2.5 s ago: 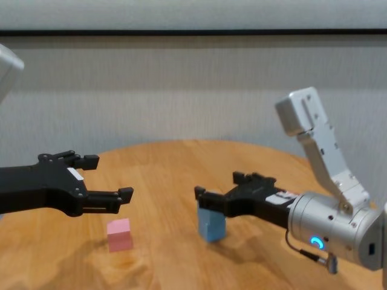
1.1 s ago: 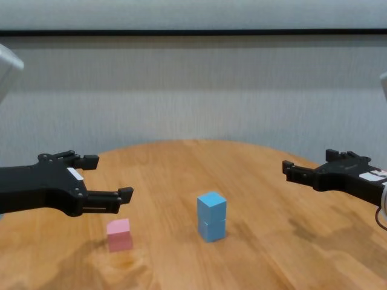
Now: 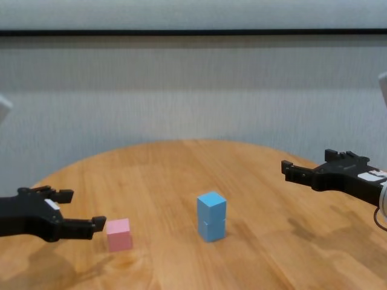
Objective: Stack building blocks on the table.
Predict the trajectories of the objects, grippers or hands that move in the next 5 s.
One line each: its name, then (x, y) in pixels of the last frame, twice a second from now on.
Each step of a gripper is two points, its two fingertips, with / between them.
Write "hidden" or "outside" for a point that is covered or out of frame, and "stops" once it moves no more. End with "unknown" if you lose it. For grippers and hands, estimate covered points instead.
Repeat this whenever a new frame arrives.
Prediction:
pink cube: (120, 235) (120, 235) (120, 235) (120, 235) (120, 235) (120, 235) (119, 235) (119, 234) (118, 234) (116, 231) (114, 204)
robot's left gripper: (75, 187)/(105, 212) (89, 191)/(118, 214) (97, 200)/(125, 225) (102, 206)/(130, 231) (106, 208)/(134, 233) (110, 210)/(137, 234) (113, 211)/(140, 236) (115, 213)/(138, 233) (117, 214)/(133, 228) (116, 210)/(130, 222) (111, 180)/(127, 192)

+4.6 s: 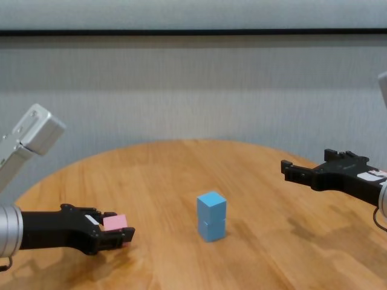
pink cube: (116, 231) (113, 198) (114, 169) (127, 164) (142, 166) (155, 162) (171, 157) (193, 159) (210, 163) (216, 177) (214, 168)
robot's left gripper: (115, 206)/(129, 219) (111, 173)/(126, 185) (115, 150)/(131, 163) (127, 147)/(143, 160) (141, 147)/(158, 161) (154, 144)/(171, 157) (168, 140)/(187, 151) (190, 139)/(209, 151) (207, 147)/(226, 159) (213, 157)/(232, 169) (210, 154)/(229, 164)

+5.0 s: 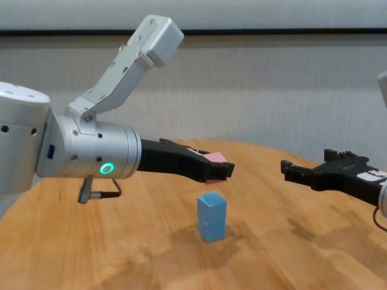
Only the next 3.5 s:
pink cube: (214, 168) (212, 172) (211, 178) (211, 184) (211, 187) stops
robot's left gripper: (210, 154)/(229, 164) (207, 156)/(226, 165) (208, 162)/(227, 171) (207, 167)/(226, 177) (206, 170)/(225, 180) (206, 170)/(226, 180) (202, 161)/(229, 175) (181, 122)/(217, 138)

